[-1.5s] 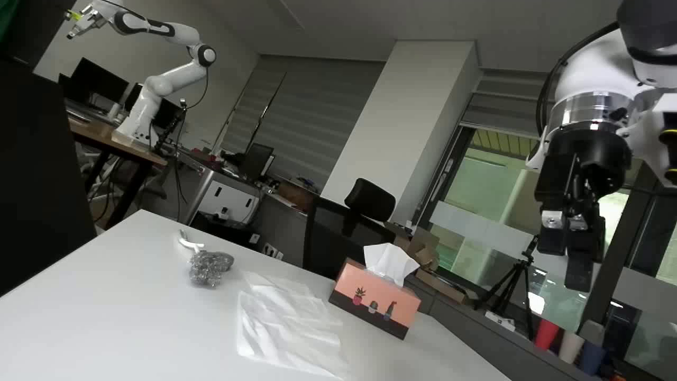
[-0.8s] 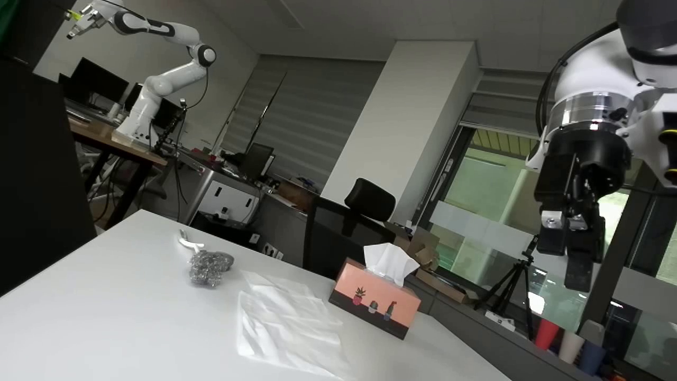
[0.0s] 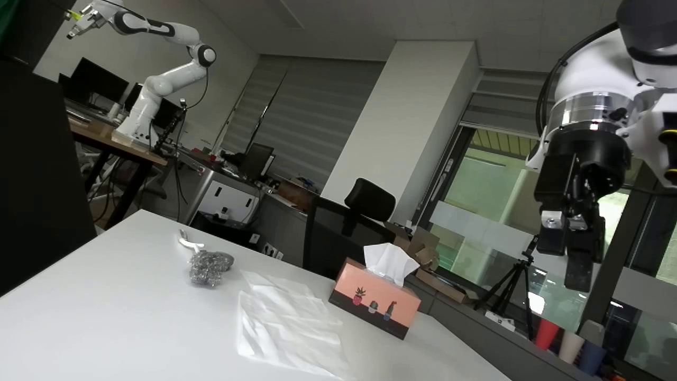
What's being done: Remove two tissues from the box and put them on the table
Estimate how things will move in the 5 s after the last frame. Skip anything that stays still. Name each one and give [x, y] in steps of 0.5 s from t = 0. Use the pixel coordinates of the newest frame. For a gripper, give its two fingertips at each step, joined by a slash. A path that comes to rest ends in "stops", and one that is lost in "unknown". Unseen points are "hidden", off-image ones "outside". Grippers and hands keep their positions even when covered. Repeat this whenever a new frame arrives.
gripper: [573, 288]/[551, 256] [547, 282]/[525, 265] [515, 282]/[494, 281] [503, 277]/[480, 277] [502, 275]/[479, 276] [502, 276]/[479, 276] [482, 270]/[465, 273] [451, 263]/[441, 269] [441, 256]/[435, 262] [420, 252]/[417, 251] [398, 254]/[395, 254]

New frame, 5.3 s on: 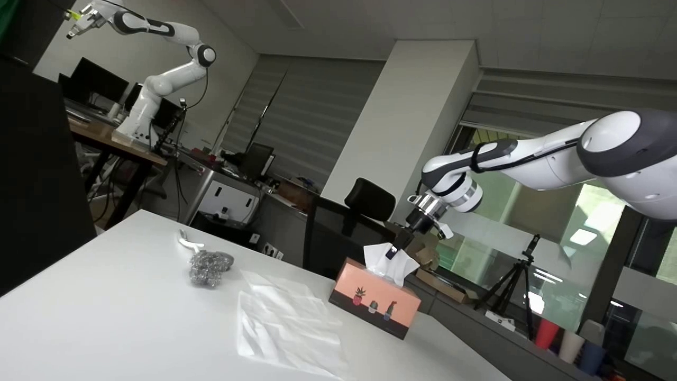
white tissue: [389, 265] [386, 262] [383, 259] [387, 239] [382, 220] [358, 252] [328, 271] [319, 295] [311, 313] [304, 324] [299, 332]
gripper: [391, 258]/[389, 258] [389, 252]/[388, 252] [387, 236]/[387, 236] [390, 201]/[390, 201] [387, 184]/[387, 184] [361, 198]/[361, 197] [358, 222]/[358, 222] [342, 254]/[342, 254] [337, 263]/[331, 265] [372, 259]/[357, 266] [405, 238]/[390, 246]

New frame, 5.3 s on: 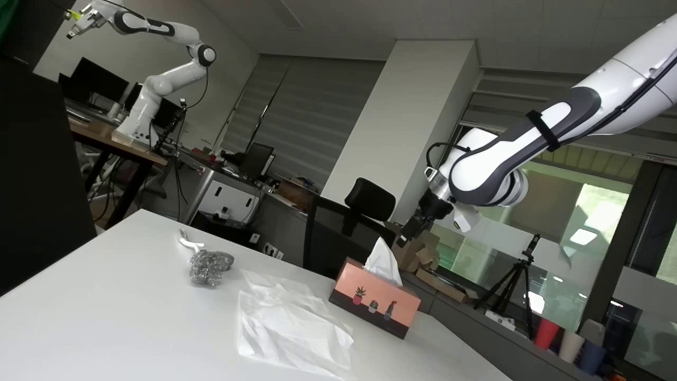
white tissue: [383, 265] [383, 265] [383, 265] [383, 265] [383, 265] [383, 265] [382, 259] [382, 253] [381, 247] [364, 227] [347, 208]
gripper: [413, 236]/[400, 245] [409, 240]/[400, 248] [410, 243]/[406, 250] [406, 255]/[406, 256] [398, 255]/[399, 254] [394, 260]/[395, 257] [392, 257]/[392, 257] [392, 254]/[392, 254] [382, 211]/[382, 211] [355, 183]/[355, 183] [352, 167]/[352, 166]

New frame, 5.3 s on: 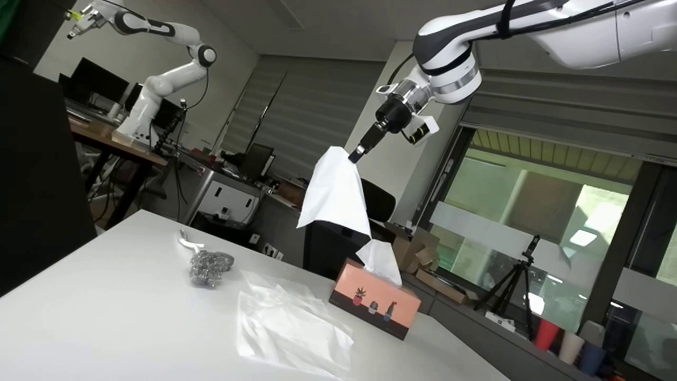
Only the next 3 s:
white tissue: [335, 195] [327, 197] [319, 199] [295, 204] [317, 255] [319, 297] [294, 294]
gripper: [351, 162]/[351, 162] [350, 165]/[350, 165] [340, 165]/[340, 165] [323, 164]/[323, 164] [350, 219]/[350, 219] [345, 257]/[345, 257] [311, 253]/[311, 253]

